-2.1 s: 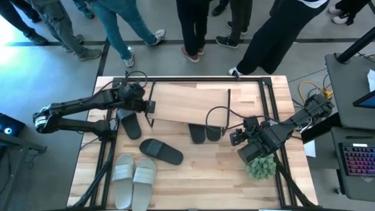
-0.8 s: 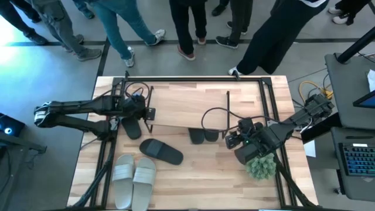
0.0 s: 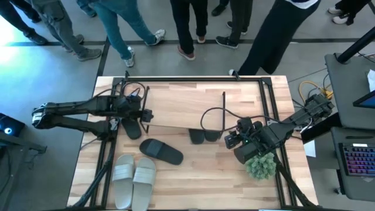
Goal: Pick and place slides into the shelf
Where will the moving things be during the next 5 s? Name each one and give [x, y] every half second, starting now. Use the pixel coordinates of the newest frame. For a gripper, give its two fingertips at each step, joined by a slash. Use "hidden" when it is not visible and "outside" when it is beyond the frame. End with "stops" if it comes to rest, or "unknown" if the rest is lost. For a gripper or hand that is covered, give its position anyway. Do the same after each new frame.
robot's left gripper: [146, 115]/[153, 116] [147, 114]/[153, 116] [143, 112]/[149, 113] [139, 114]/[145, 115] [135, 119]/[135, 120] [141, 126]/[142, 126] [142, 131]/[143, 132] [138, 125]/[138, 126] stops
robot's right gripper: [230, 131]/[236, 128] [230, 131]/[236, 128] [231, 130]/[237, 128] [231, 130]/[237, 128] [232, 130]/[238, 128] [232, 133]/[238, 130] [233, 134]/[239, 131] [228, 144]/[229, 142] [225, 136]/[225, 136] [224, 131]/[224, 131] [224, 131]/[224, 131]

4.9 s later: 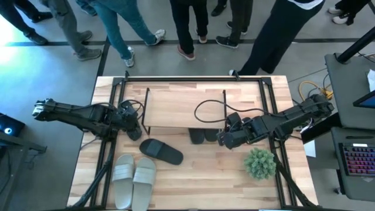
black slide sandal: [161, 152] [161, 152] [161, 152] [162, 152] [163, 152] [165, 153] [174, 158] [181, 153] [181, 150] stops
robot's left gripper: [140, 126]/[140, 126] [139, 131]/[140, 132] [140, 159]/[140, 159] [148, 156]/[153, 160] [153, 154]/[159, 158] [153, 151]/[157, 154] [164, 154]/[164, 154] [177, 144]/[177, 144] [175, 141]/[176, 142] [174, 143]/[177, 149] [171, 176]/[173, 181]
robot's right gripper: [224, 129]/[224, 129] [222, 139]/[222, 139] [221, 147]/[222, 146] [225, 152]/[230, 146] [231, 158]/[237, 151] [231, 158]/[237, 151] [232, 156]/[239, 150] stops

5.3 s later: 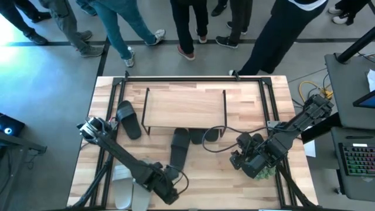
black slide sandal: [179, 149] [179, 148] [179, 147] [179, 147] [179, 144] [178, 137] stops
robot's left gripper: [172, 185]/[173, 185] [180, 175]/[180, 175] [189, 167]/[189, 167] [177, 179]/[177, 179] [178, 168]/[178, 168] [180, 160]/[180, 160] [180, 159]/[180, 160] [138, 151]/[140, 154] [126, 127]/[129, 130] [125, 120]/[127, 123] [124, 118]/[126, 121]
robot's right gripper: [232, 152]/[238, 146] [231, 151]/[238, 145] [232, 150]/[239, 145] [234, 153]/[241, 147] [234, 152]/[241, 146] [234, 152]/[241, 146] [234, 151]/[241, 146] [236, 151]/[243, 145] [237, 150]/[244, 144] stops

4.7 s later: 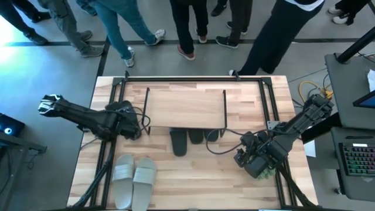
robot's left gripper: [127, 116]/[129, 119] [124, 118]/[126, 121] [123, 115]/[125, 118] [123, 113]/[125, 116] [123, 115]/[125, 118] [124, 115]/[125, 118] [125, 116]/[126, 119] [129, 116]/[131, 119] [126, 113]/[129, 115] [126, 106]/[128, 107] [124, 107]/[127, 108]
robot's right gripper: [238, 149]/[245, 143] [239, 148]/[246, 142] [240, 150]/[247, 144] [243, 152]/[250, 146] stops

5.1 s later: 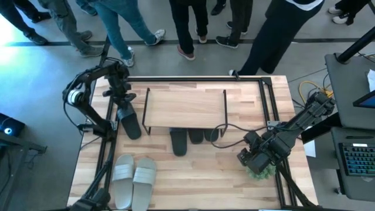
robot's left gripper: [123, 108]/[126, 109] [122, 109]/[125, 109] [123, 106]/[126, 107] [125, 104]/[129, 104] [120, 105]/[124, 105] [119, 106]/[122, 107] [118, 109]/[121, 110] [122, 110]/[125, 110] [131, 95]/[133, 95] [131, 99]/[131, 99] [131, 99]/[131, 99]

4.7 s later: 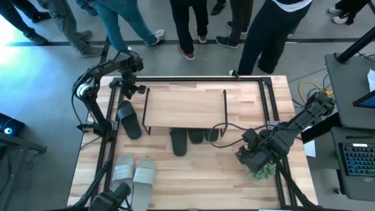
black slide sandal: [129, 120] [129, 120] [129, 120] [129, 120] [129, 120] [129, 120] [130, 122] [131, 125] [131, 126] [132, 133] [133, 138]
robot's left gripper: [130, 99]/[130, 99] [132, 99]/[132, 99] [122, 101]/[123, 101] [128, 99]/[128, 99] [130, 99]/[130, 99] [126, 104]/[126, 104] [126, 110]/[126, 110] [124, 117]/[124, 117] [129, 109]/[130, 109] [129, 122]/[130, 122] [134, 110]/[134, 110]

